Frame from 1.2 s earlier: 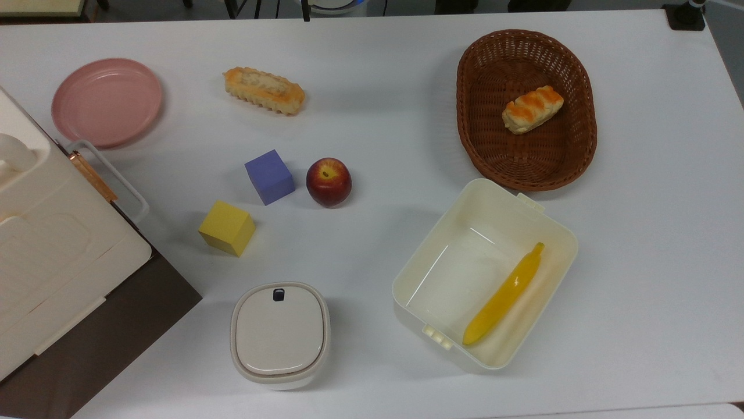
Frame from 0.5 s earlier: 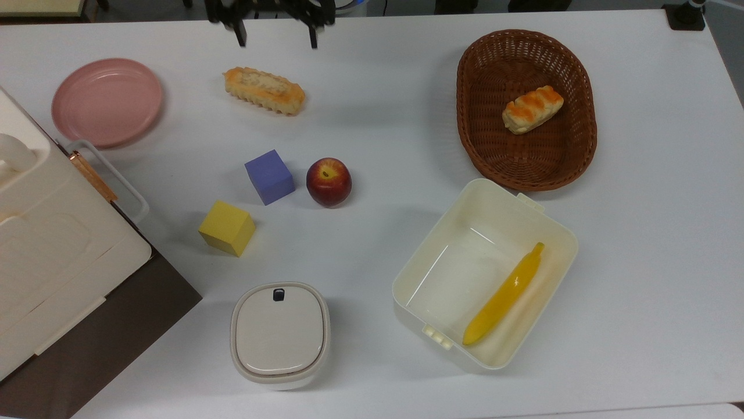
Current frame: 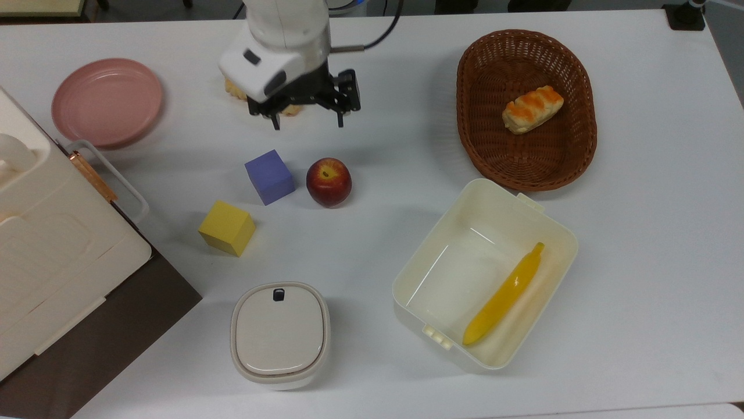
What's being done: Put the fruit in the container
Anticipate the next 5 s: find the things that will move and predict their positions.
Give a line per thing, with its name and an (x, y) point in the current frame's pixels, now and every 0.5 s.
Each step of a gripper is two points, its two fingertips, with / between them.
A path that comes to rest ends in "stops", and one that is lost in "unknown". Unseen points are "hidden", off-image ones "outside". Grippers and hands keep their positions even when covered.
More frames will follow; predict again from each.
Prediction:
red apple: (329, 183) (330, 183) (337, 183) (338, 183) (338, 183) (336, 183) (362, 176) (419, 183) (475, 206) (500, 243) (492, 243)
gripper: (281, 123)/(338, 121) (303, 164)/(355, 159) (314, 180)/(363, 174) (309, 182)/(359, 176) (310, 182)/(360, 176) (315, 182)/(356, 177) (339, 174)/(384, 167) (389, 180)/(437, 170) (452, 207)/(501, 196) (460, 211)/(518, 198) (421, 210)/(481, 201)

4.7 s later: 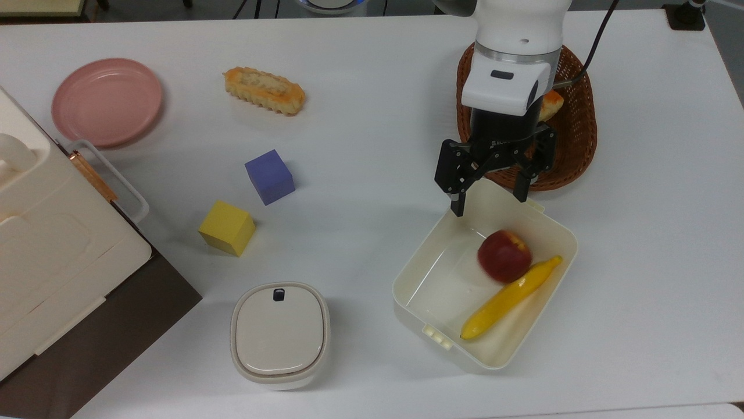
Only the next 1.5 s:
red apple: (505, 256) (488, 238) (481, 235) (475, 232)
gripper: (457, 212)/(515, 199) (382, 201)/(442, 196) (290, 126)/(353, 134) (255, 58)/(320, 68)

